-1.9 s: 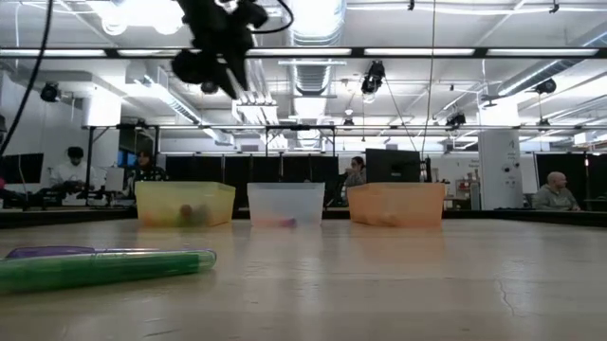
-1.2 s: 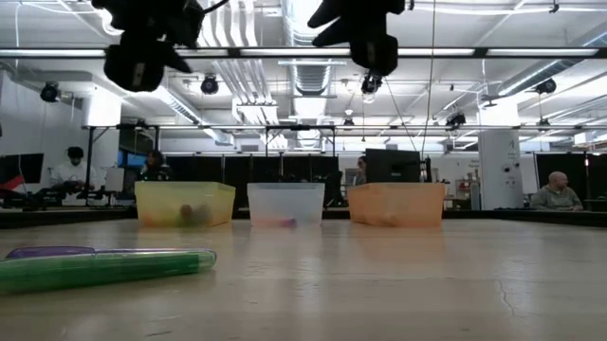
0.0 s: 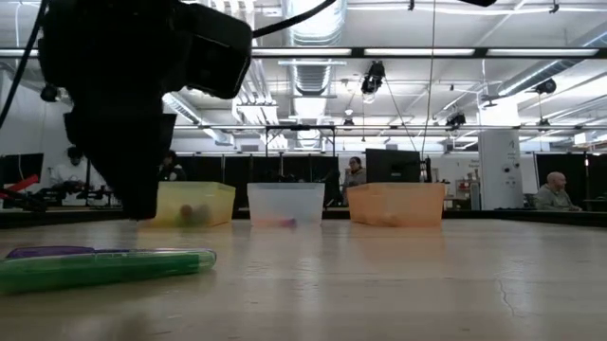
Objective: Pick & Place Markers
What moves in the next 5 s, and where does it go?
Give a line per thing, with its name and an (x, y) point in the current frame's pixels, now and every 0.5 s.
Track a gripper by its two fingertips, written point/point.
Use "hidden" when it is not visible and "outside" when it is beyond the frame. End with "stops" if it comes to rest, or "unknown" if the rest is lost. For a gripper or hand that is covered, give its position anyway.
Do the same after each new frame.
purple pen: (101, 256) (102, 255) (103, 254) (103, 252) (134, 242) (210, 204) (272, 158) (287, 178) (295, 223) stops
robot's left gripper: (150, 203)/(153, 181) (136, 245)/(136, 236) (139, 249)/(140, 243) (134, 255)/(135, 250) (153, 257)/(153, 255) (222, 203)/(224, 202) (284, 150)/(287, 148) (287, 170)/(292, 167) (290, 166)/(298, 159) (243, 106)/(253, 98) (99, 33)/(101, 13)

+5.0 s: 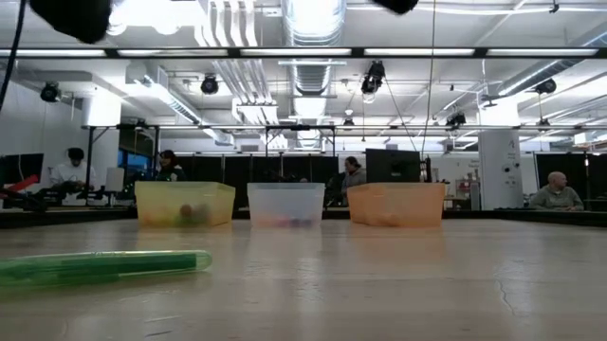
green pen: (101, 267) (101, 267) (101, 267) (99, 267) (129, 209) (200, 150) (271, 161) (287, 188) (285, 202) (283, 216) (283, 222)
robot's left gripper: (99, 33)/(101, 13) outside outside outside outside outside outside outside outside outside (202, 41)/(202, 41)
robot's right gripper: outside (195, 6)/(197, 26) (176, 160)/(182, 177) (176, 261)/(177, 258) (180, 264)/(181, 263) (236, 148)/(238, 148) (286, 155)/(288, 155) (280, 174)/(293, 179) (270, 99)/(270, 99) outside (483, 6)/(483, 6)

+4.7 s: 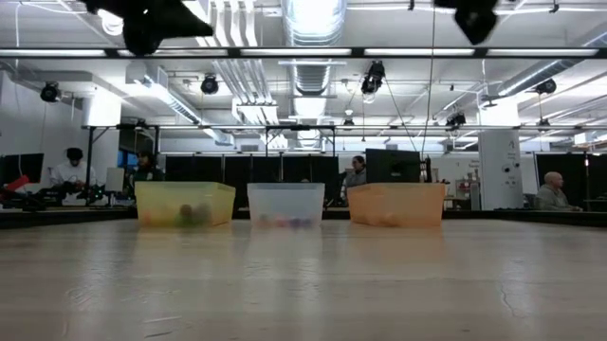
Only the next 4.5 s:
robot's left gripper: (212, 21)/(212, 21) (197, 58)/(197, 58) (178, 84)/(178, 84) (171, 89)/(171, 89) (163, 127)/(163, 127) stops
robot's right gripper: (424, 4)/(424, 5) outside (516, 50)/(516, 50) (506, 74)/(505, 74) stops

